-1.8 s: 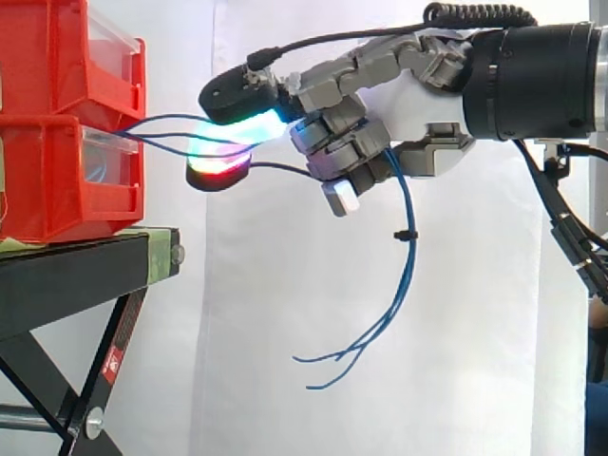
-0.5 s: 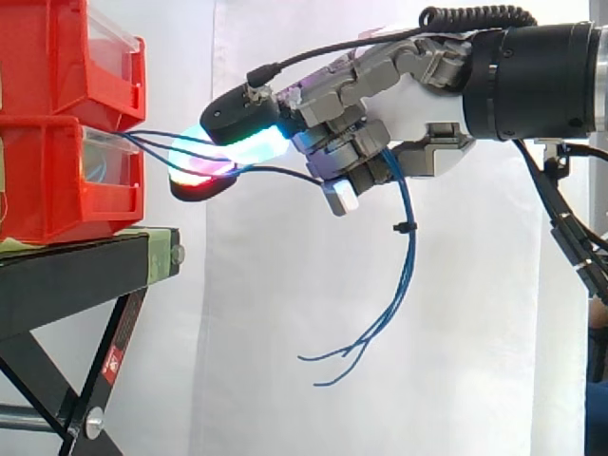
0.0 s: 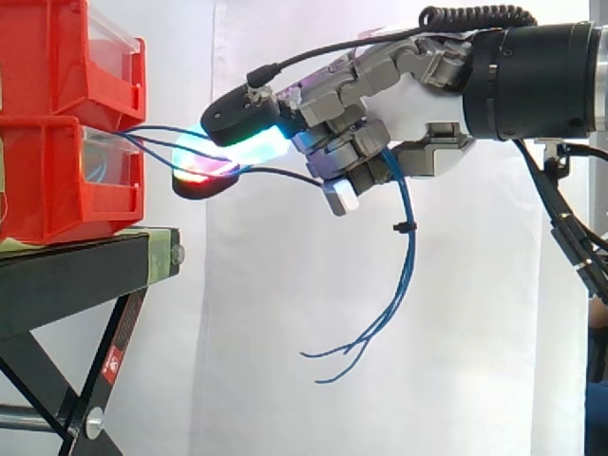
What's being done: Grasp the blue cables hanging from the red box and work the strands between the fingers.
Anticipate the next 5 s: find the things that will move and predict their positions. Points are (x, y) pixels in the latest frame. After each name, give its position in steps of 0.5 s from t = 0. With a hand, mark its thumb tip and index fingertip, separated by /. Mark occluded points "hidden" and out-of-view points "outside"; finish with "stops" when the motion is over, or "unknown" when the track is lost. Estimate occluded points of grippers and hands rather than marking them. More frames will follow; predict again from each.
five-fingered robot hand: (218, 148)/(186, 156) (217, 144)/(181, 150) (216, 140)/(177, 144) (217, 143)/(177, 142) (220, 146)/(182, 140) (219, 122)/(181, 112) (231, 98)/(201, 114) (243, 79)/(222, 122) (243, 72)/(228, 118) (243, 65)/(234, 115) (239, 72)/(240, 112)

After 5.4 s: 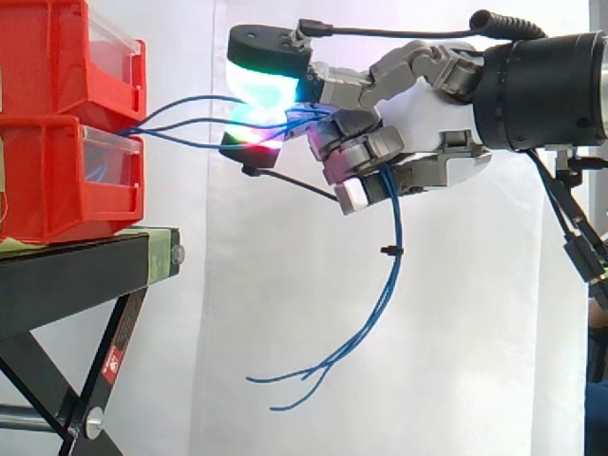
blue cable bundle: (382, 165) (382, 165) (380, 163) (372, 153) (377, 156) (373, 140) (376, 120) (383, 100) (383, 68) (380, 34) (391, 8)
five-fingered robot hand: (238, 80)/(242, 118) (237, 81)/(243, 113) (229, 90)/(239, 114) (217, 74)/(229, 100) (215, 115)/(231, 132) (206, 119)/(225, 133) (209, 101)/(227, 116) (217, 81)/(233, 96) (207, 65)/(222, 77) (193, 50)/(207, 58) outside

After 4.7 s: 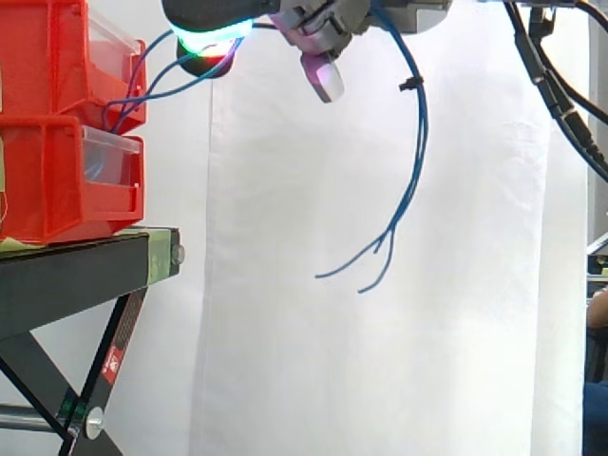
blue cable bundle: (378, 15) (399, 4) (394, 4) (400, 4) (393, 14) (425, 54) (427, 93) (427, 115) (427, 124) (431, 136) (439, 152)
five-fingered robot hand: (186, 35)/(200, 44) outside outside outside outside outside (226, 30)/(238, 60) (221, 42)/(236, 70) (212, 61)/(231, 87) (211, 85)/(232, 109) (220, 116)/(241, 140)

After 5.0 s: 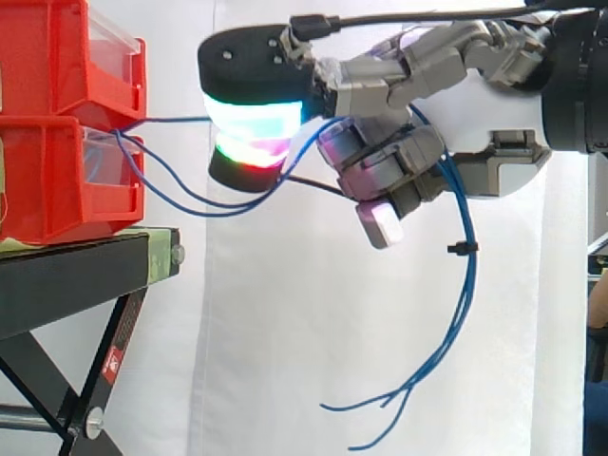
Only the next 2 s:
blue cable bundle: (439, 152) (451, 168) (462, 184) (469, 194) (469, 194)
five-fingered robot hand: (220, 116)/(241, 140) (236, 152)/(255, 173) (253, 189)/(269, 207) (262, 211)/(277, 227) (262, 211)/(277, 227)

